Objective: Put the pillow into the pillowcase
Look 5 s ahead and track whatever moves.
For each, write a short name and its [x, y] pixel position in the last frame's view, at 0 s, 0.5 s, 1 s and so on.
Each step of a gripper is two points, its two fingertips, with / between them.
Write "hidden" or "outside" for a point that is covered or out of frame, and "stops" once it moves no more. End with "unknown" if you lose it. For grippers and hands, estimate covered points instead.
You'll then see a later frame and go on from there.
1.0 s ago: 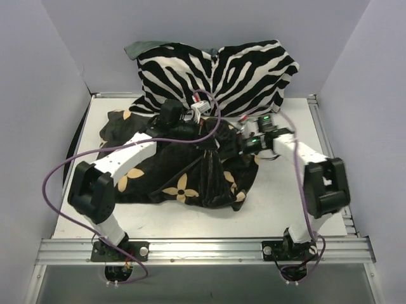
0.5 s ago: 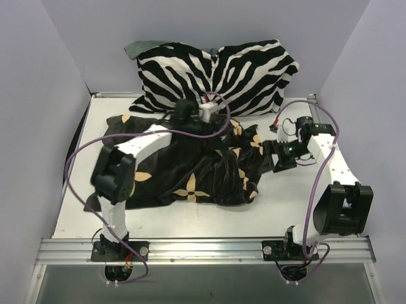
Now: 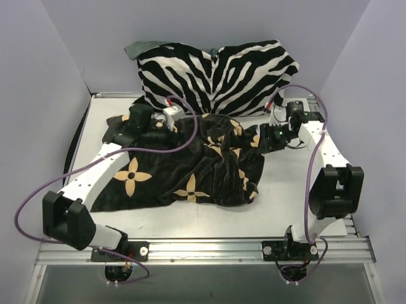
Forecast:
black pillowcase with tan flowers: [180, 162] [180, 162] [180, 161] [180, 163] [180, 163] [178, 160] [184, 159] [192, 163] [199, 169] [199, 169] [201, 163]
robot's left gripper: [186, 145]/[196, 156] [220, 152]/[226, 155] [231, 138]/[233, 140] [146, 132]/[160, 142] [101, 188]/[117, 195] [101, 209]/[116, 219] [108, 186]/[108, 186] [89, 126]/[94, 129] [129, 198]/[136, 216] [133, 207]/[135, 224] [139, 211]/[139, 212]
robot's right gripper: [256, 153]/[261, 152] [233, 153]/[235, 154] [212, 156]/[214, 157] [268, 152]/[282, 153] [259, 215]/[267, 197] [265, 183]/[265, 183] [283, 168]/[283, 167] [293, 130]/[293, 130] [289, 171]/[290, 170] [286, 180]/[287, 179] [286, 181]/[286, 181]

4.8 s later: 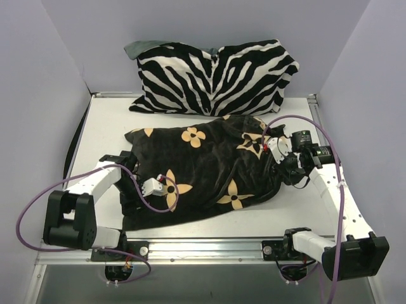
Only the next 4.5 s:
black pillowcase with tan flowers: [199, 170] [204, 154] [194, 118] [203, 148] [206, 163] stops
robot's left gripper: [135, 204]/[136, 220] [127, 162]/[127, 162] [82, 92]/[82, 92] [88, 97]/[88, 97] [84, 112]/[105, 111] [120, 167]/[136, 173] [110, 199]/[123, 207] [92, 196]/[109, 203] [125, 140]/[143, 150] [138, 154]/[156, 162]
robot's right gripper: [286, 181]/[286, 180] [291, 170]/[291, 169] [317, 106]/[318, 106] [328, 116]/[328, 115] [292, 108]/[311, 95] [285, 179]/[299, 170] [292, 196]/[302, 195] [303, 194]/[314, 194] [288, 140]/[308, 141] [256, 171]/[273, 169]

